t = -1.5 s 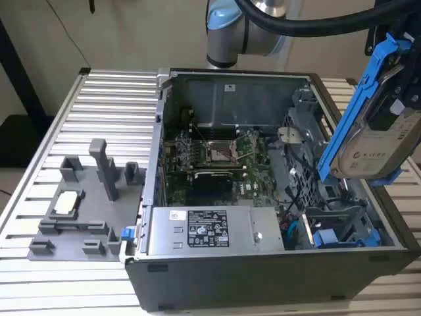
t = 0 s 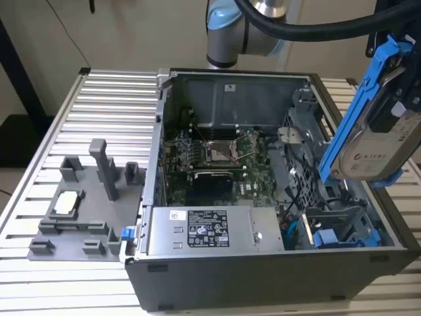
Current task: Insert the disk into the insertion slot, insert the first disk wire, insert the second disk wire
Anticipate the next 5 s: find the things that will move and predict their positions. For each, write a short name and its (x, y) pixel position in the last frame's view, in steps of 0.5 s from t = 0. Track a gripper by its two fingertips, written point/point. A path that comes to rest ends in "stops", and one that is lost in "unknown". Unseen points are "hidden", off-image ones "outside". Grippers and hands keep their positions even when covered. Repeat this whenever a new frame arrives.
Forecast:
hard disk in blue caddy: (384, 122) (383, 131) (381, 140) (379, 150) (378, 159) (375, 166) (371, 172) (368, 177) (367, 179) (365, 178) (363, 180)
gripper: (352, 123)/(359, 134) (354, 129)/(361, 141) (354, 138)/(361, 150) (352, 147)/(359, 159) (349, 153)/(356, 166) (345, 159)/(352, 171) (342, 164)/(348, 176) (339, 168)/(345, 180) (338, 169)/(344, 181) stops

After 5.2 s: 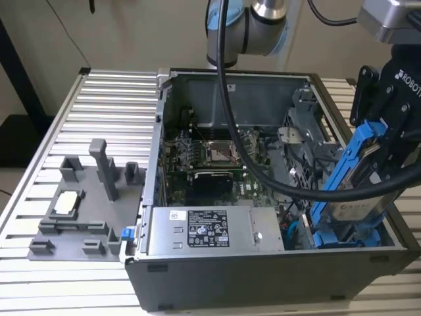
hard disk in blue caddy: (362, 180) (361, 182) (359, 183) (357, 185) (354, 188) (351, 192) (348, 196) (345, 199) (343, 204) (332, 229) (330, 235)
gripper: (335, 169)/(341, 181) (333, 169)/(339, 181) (331, 170)/(336, 182) (330, 173)/(335, 184) (328, 176)/(333, 187) (325, 179)/(330, 190) (322, 182)/(327, 193) (320, 185)/(325, 196) (320, 185)/(325, 196) (320, 184)/(326, 197) (319, 181)/(327, 199)

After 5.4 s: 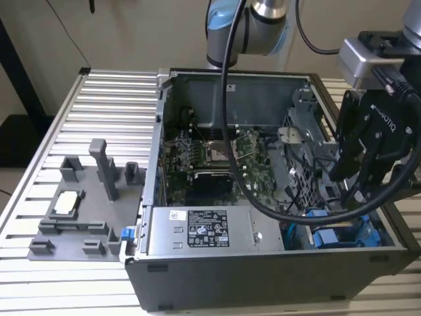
gripper: (322, 178)/(330, 196) (328, 171)/(336, 189) (331, 167)/(340, 185) (339, 166)/(348, 185) (344, 166)/(354, 184) (342, 164)/(352, 182) (341, 163)/(351, 180) (340, 161)/(350, 178) (338, 162)/(348, 178) stops

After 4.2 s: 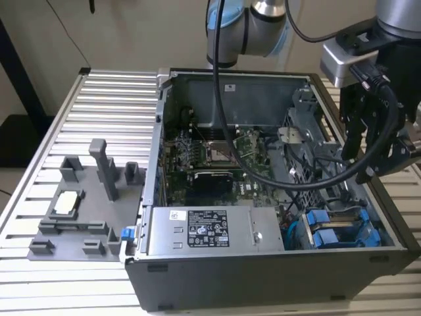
gripper: (338, 162)/(348, 179) (337, 163)/(348, 180) (337, 164)/(347, 181) (336, 165)/(347, 181) (337, 165)/(347, 181) (338, 169)/(344, 178) (340, 172)/(342, 176) (340, 172)/(342, 176) (340, 174)/(343, 178) (342, 175)/(344, 179) (342, 176)/(345, 181)

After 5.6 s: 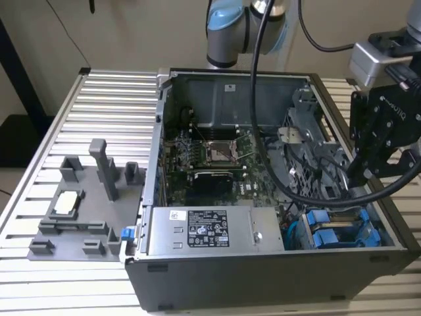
gripper: (341, 178)/(343, 182) (340, 178)/(343, 182) (340, 178)/(343, 182) (340, 180)/(343, 184) (343, 184)/(345, 188) (343, 187)/(346, 191) (343, 189)/(345, 193) (341, 190)/(344, 195) (339, 190)/(342, 195) stops

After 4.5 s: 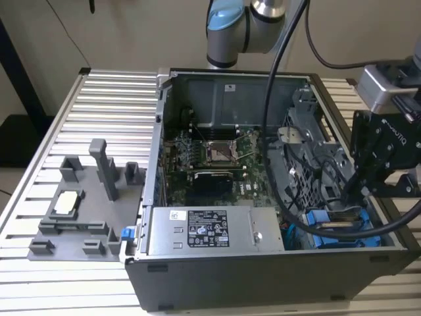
gripper: (338, 190)/(340, 194) (338, 191)/(340, 196) (339, 194)/(341, 198) (341, 197)/(343, 201) (339, 195)/(341, 199) (340, 196)/(341, 200) (340, 197)/(342, 201) (339, 198)/(341, 203) stops

